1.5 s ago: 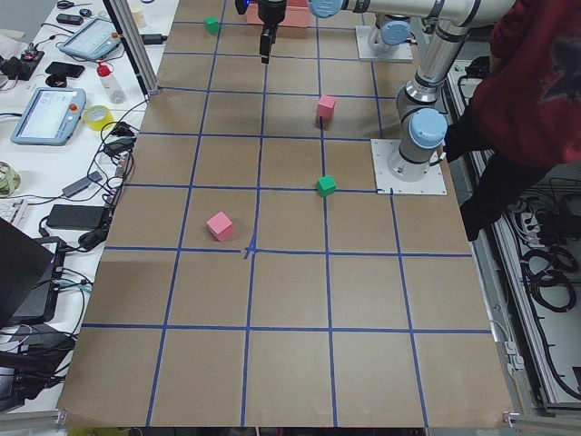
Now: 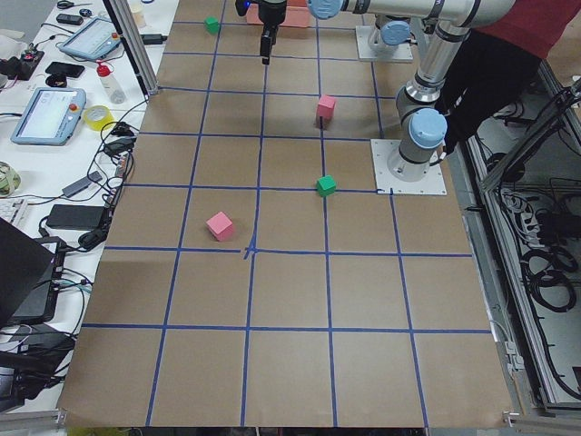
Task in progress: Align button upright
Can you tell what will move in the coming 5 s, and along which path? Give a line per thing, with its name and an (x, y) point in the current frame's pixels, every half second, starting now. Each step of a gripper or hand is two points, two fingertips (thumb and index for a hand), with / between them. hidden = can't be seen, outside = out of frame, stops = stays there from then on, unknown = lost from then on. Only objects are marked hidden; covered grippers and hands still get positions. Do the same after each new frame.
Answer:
yellow-capped black push button: hidden hidden hidden hidden hidden hidden hidden hidden (258, 42) (254, 58) (249, 82)
robot's right gripper: outside outside outside (281, 10)/(284, 0) (282, 17)/(284, 10) (283, 10)/(285, 6) outside (269, 5)/(271, 0) (259, 38)/(260, 33) (252, 67)/(253, 62) (244, 93)/(246, 88)

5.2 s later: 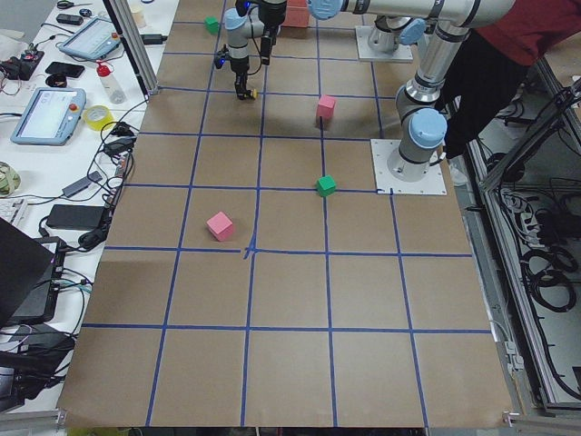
hand on the right: outside outside (469, 73)/(474, 79) (468, 77)/(472, 83) (464, 84)/(469, 90) (461, 92)/(466, 97) (472, 87)/(476, 92) (482, 82)/(486, 87) (493, 77)/(496, 82) stops
robot's right gripper: (244, 100)/(246, 94) (241, 86)/(245, 75) (250, 37)/(252, 25) outside outside stops

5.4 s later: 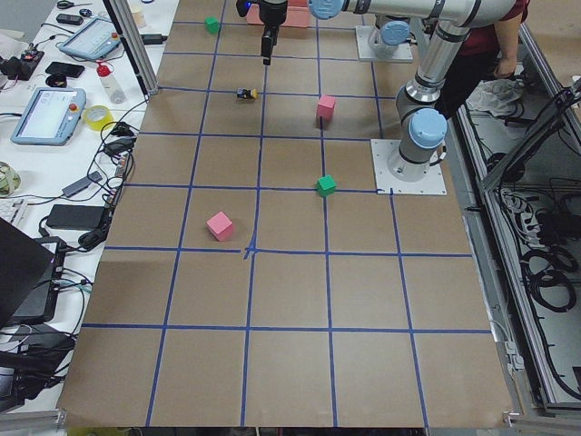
hand on the right: (495, 74)/(498, 78) (493, 67)/(496, 72) (490, 60)/(494, 66) (492, 47)/(495, 53) (497, 27)/(499, 34) (502, 8)/(503, 16) (496, 5)/(500, 13) (491, 5)/(496, 12) (488, 5)/(493, 12) stops
robot's left gripper: (267, 65)/(273, 47) (267, 65)/(273, 47) (267, 65)/(273, 47) (267, 65)/(273, 46) (267, 65)/(272, 47) (260, 71)/(265, 52) (251, 80)/(255, 61) (246, 84)/(248, 67) (238, 89)/(242, 73) (238, 97)/(242, 82) (236, 99)/(241, 84)

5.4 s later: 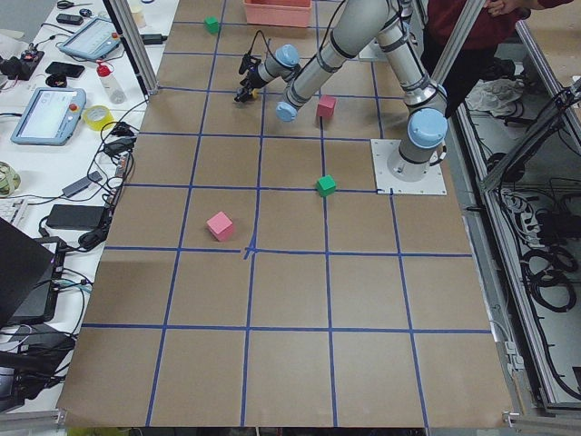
hand on the left: outside outside (9, 17)/(16, 15) (37, 30)/(44, 31) outside outside outside outside outside outside outside
robot's left gripper: (237, 100)/(242, 85) (239, 101)/(243, 87) (240, 101)/(245, 87) (246, 104)/(250, 90) (250, 102)/(253, 90) (251, 98)/(253, 92) (250, 89)/(251, 83) (263, 84)/(262, 77) (272, 79)/(267, 72) (265, 78)/(259, 73) (270, 82)/(264, 77)

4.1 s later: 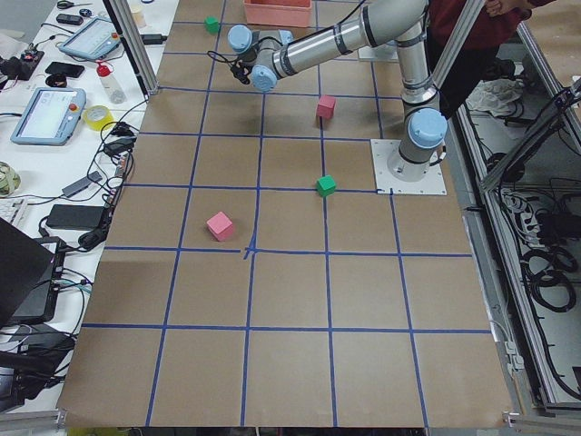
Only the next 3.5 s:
robot's left gripper: (269, 77)/(264, 71) (266, 80)/(260, 75) (270, 82)/(264, 78) (270, 82)/(264, 78) (269, 79)/(254, 67) (267, 57)/(253, 40) (280, 49)/(275, 29) (274, 51)/(276, 34)

